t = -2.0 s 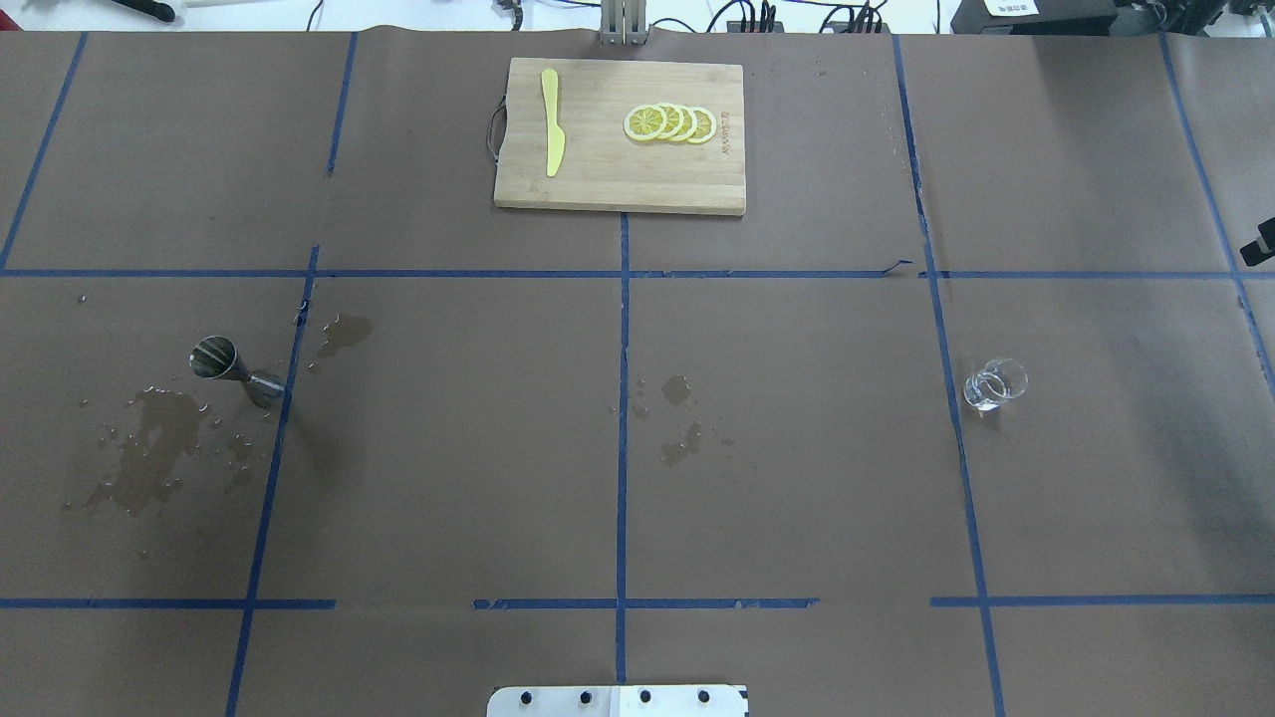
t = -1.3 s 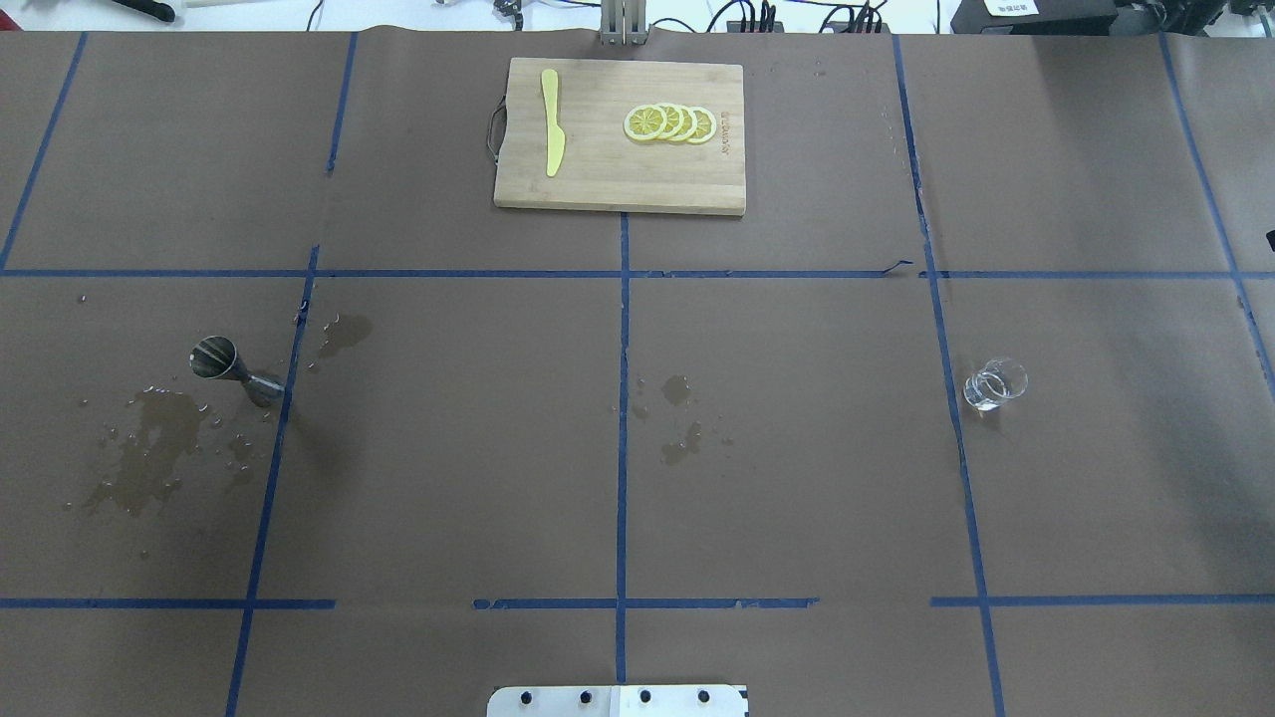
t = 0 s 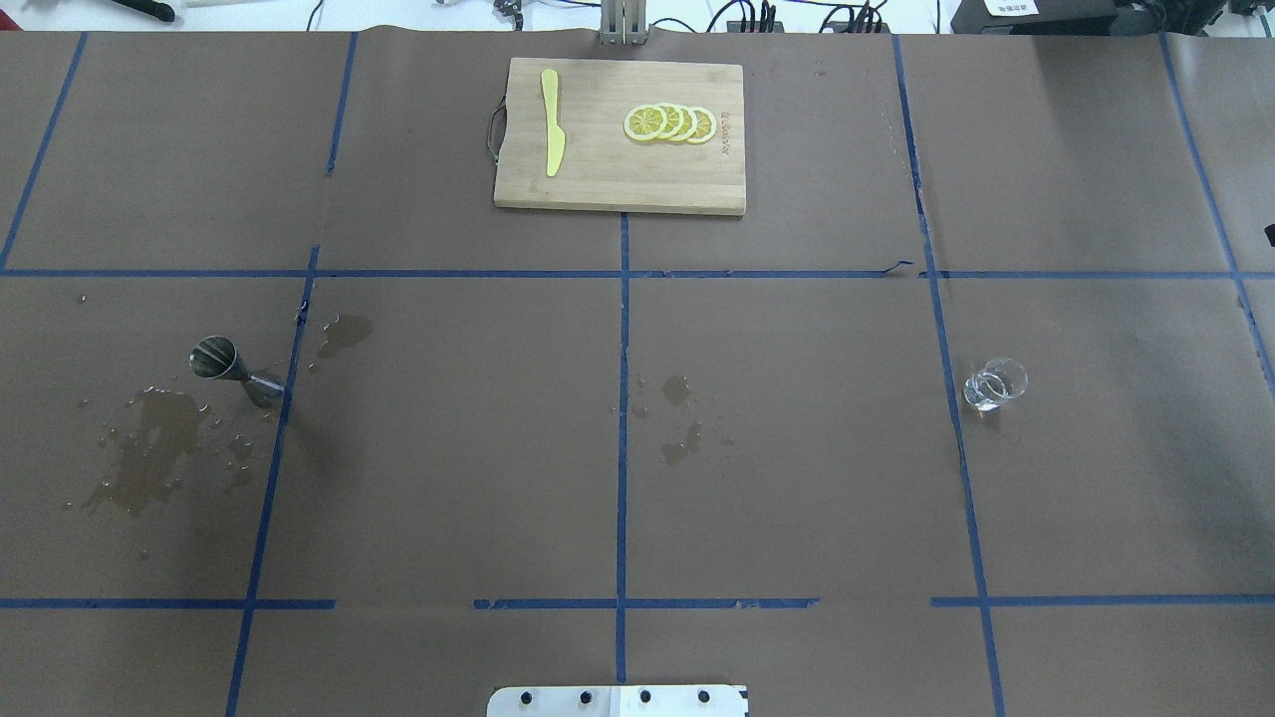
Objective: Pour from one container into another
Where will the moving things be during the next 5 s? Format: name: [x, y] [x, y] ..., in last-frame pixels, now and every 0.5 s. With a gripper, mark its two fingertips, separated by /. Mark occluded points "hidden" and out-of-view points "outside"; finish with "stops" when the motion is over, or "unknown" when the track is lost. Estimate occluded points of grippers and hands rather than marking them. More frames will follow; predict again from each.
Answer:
robot's left gripper: outside outside outside outside/[56, 190] [57, 226]/[144, 234] [113, 296]/[200, 290] [125, 347]/[210, 337] [134, 379]/[215, 371] [151, 384]/[233, 378] [182, 388]/[264, 385] [202, 398]/[279, 395]
robot's right gripper: [1273, 239]/outside [1273, 239]/outside [1273, 240]/outside [1273, 240]/outside [1273, 243]/outside [1253, 240]/outside [1240, 237]/outside stops

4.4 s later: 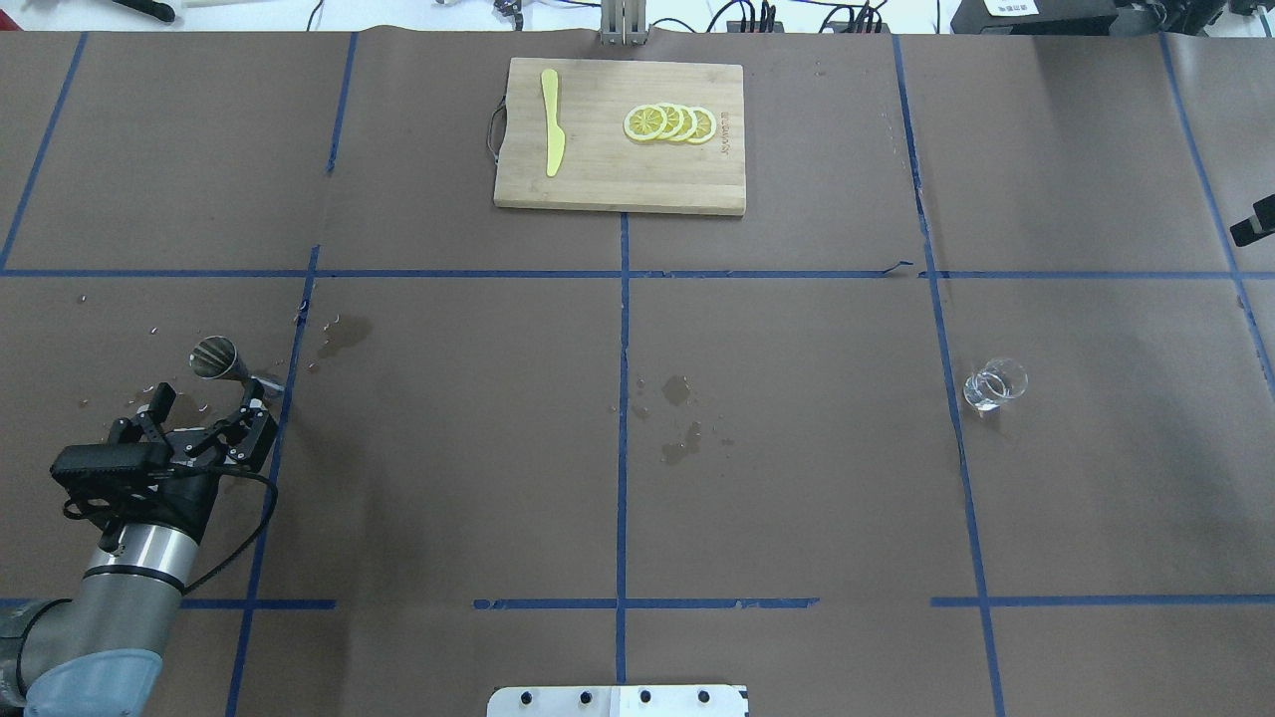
steel jigger: [235, 370] [235, 370] [235, 370] [235, 370] [235, 370] [235, 370] [236, 368] [239, 361] [237, 349] [237, 336] [295, 307]
robot's left gripper: [175, 387]/[257, 384] [201, 397]/[279, 394] [216, 400]/[288, 396] [200, 386]/[273, 381] [203, 371]/[271, 366] [217, 366]/[269, 361] [240, 361]/[268, 358] [246, 354]/[263, 353] [246, 340]/[263, 340] [248, 328]/[265, 329] [308, 298]/[325, 301]
robot's right gripper: [1239, 238]/outside [1240, 238]/outside [1240, 237]/outside [1241, 238]/outside [1242, 239]/outside [1241, 239]/outside [1237, 241]/outside [1234, 241]/outside [1226, 239]/outside [1211, 233]/outside [1142, 215]/[1210, 201]

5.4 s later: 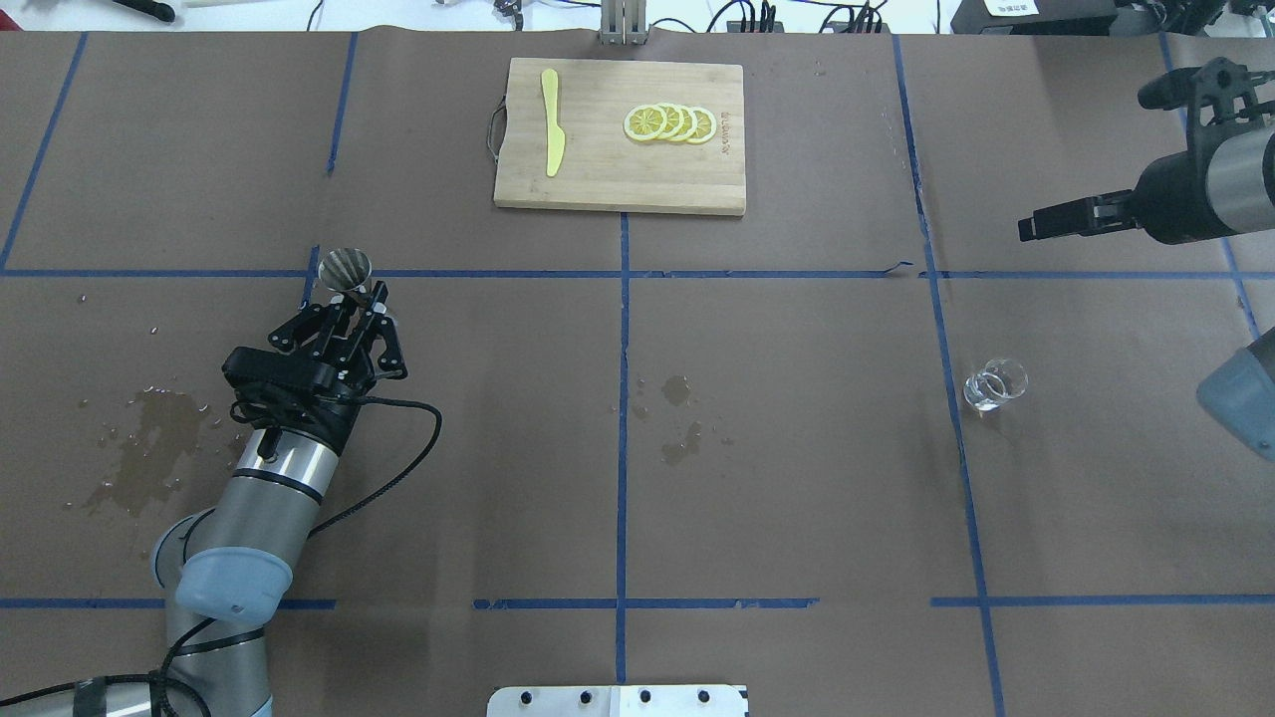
steel jigger: [357, 289] [423, 278] [445, 273] [455, 271] [458, 270] [461, 269] [462, 269] [462, 269] [462, 269] [478, 270] [500, 271]
small clear glass cup: [994, 384] [994, 384] [994, 384] [994, 384] [994, 384] [994, 384] [994, 384] [994, 384] [994, 384] [961, 370] [915, 351]
robot's left gripper: [367, 280]/[385, 284] [427, 271]/[445, 277] [448, 267]/[466, 273] [460, 265]/[477, 271] [463, 264]/[480, 270] [463, 263]/[480, 269] [463, 263]/[480, 269] [463, 263]/[480, 269] [463, 263]/[480, 269] [463, 263]/[480, 269] [478, 265]/[495, 271]
robot's right gripper: [1019, 231]/[1087, 223] [936, 296]/[1010, 291] [955, 377]/[1036, 377] [986, 394]/[1066, 398] [977, 400]/[1055, 404] [954, 408]/[1029, 411] [956, 398]/[1030, 402] [952, 380]/[1023, 386] [959, 375]/[1015, 380] [967, 371]/[1007, 373] [931, 352]/[971, 350]

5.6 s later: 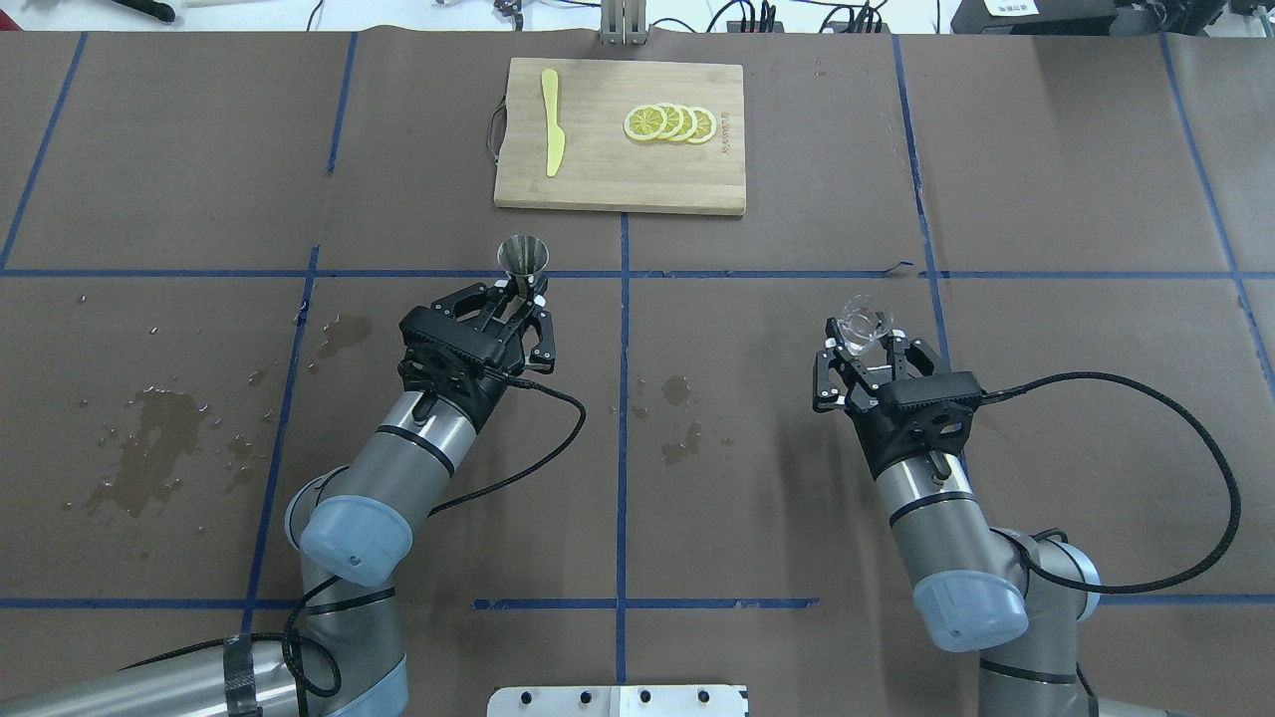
steel jigger: [526, 273] [561, 275] [582, 279] [584, 286] [588, 297] [594, 303] hidden hidden hidden hidden hidden
small clear glass cup: [863, 329] [792, 314] [727, 293] [694, 264] [667, 229] [655, 226] [652, 239] stops
robot's left gripper: [530, 271]/[546, 278] [563, 273]/[579, 282] [581, 279]/[597, 287] [583, 286]/[599, 295] [589, 300]/[605, 309] [607, 303]/[623, 312] [621, 303]/[637, 311] stops
robot's right gripper: [828, 318]/[869, 313] [760, 311]/[804, 301] [696, 291]/[743, 278] [662, 261]/[711, 244] [641, 230]/[690, 211] [635, 246]/[682, 225] [637, 252]/[684, 230] [641, 252]/[686, 227] [647, 256]/[688, 226] [653, 257]/[690, 224] [659, 252]/[693, 217]

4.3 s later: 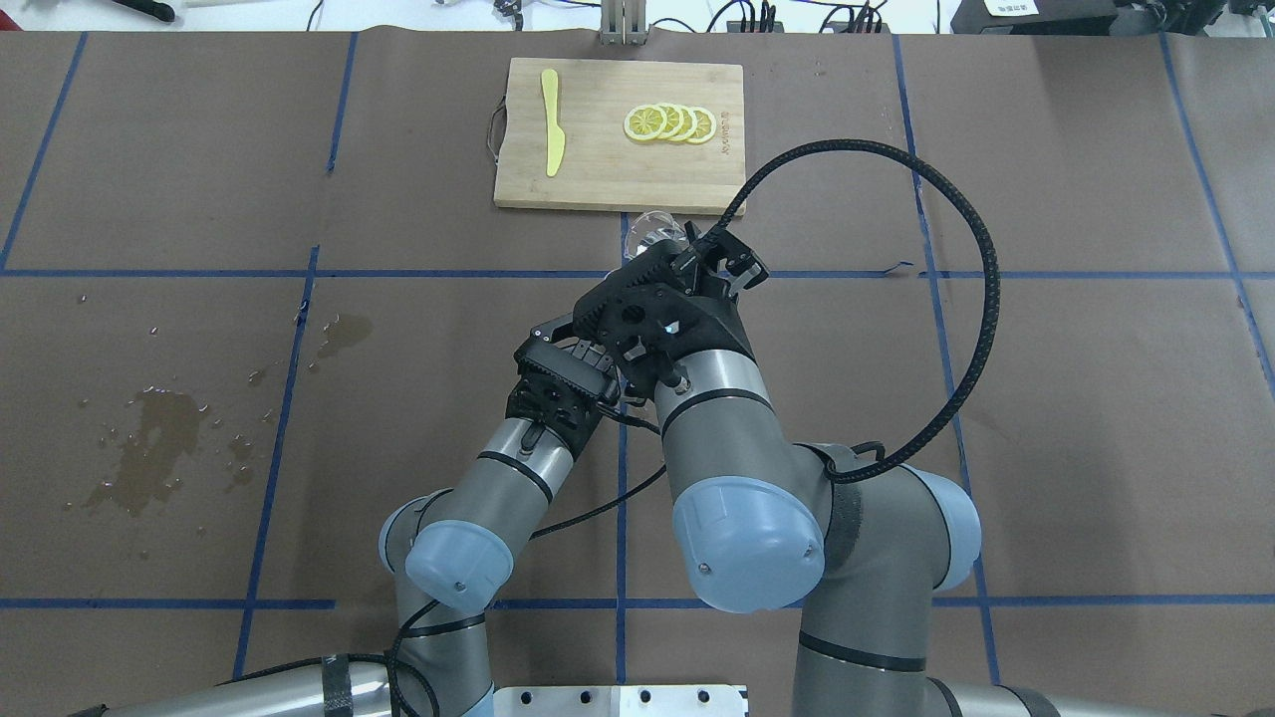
small clear glass cup: [655, 241] [660, 240] [663, 239] [665, 237] [668, 232] [670, 222] [671, 211] [669, 208] [666, 204] stops
robot's right gripper: [649, 257]/[688, 225] [658, 253]/[693, 219] [662, 251]/[693, 214] [666, 248]/[693, 208] [677, 242]/[699, 199] [677, 231]/[698, 186] [683, 222]/[700, 175] [678, 214]/[693, 165] stops

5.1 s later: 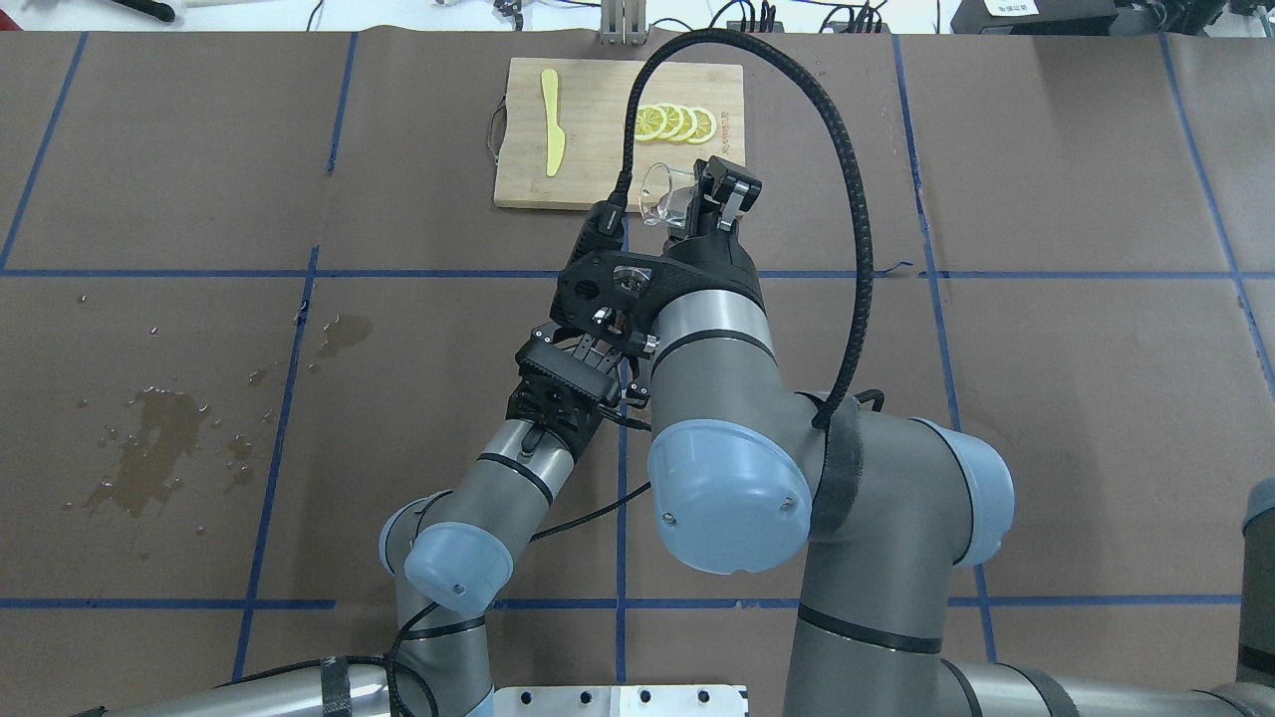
steel jigger: hidden hidden hidden [305, 332] [254, 344] [202, 356] [168, 370] [179, 389] [190, 409] [212, 419] [219, 424]
small clear glass cup: [669, 195] [721, 213] [773, 231] [817, 247] stops
robot's left gripper: [624, 302]/[640, 311] [578, 298]/[595, 306] [451, 304]/[468, 312] [301, 325]/[317, 334] [220, 334]/[235, 341] [169, 341]/[185, 346] [183, 357]/[200, 363] [198, 380]/[213, 385] [204, 401]/[220, 406] [226, 407]/[243, 413] [238, 412]/[254, 417]
robot's right gripper: [682, 212]/[707, 166] [722, 229]/[766, 200] [780, 253]/[826, 230] [792, 253]/[839, 231] stops

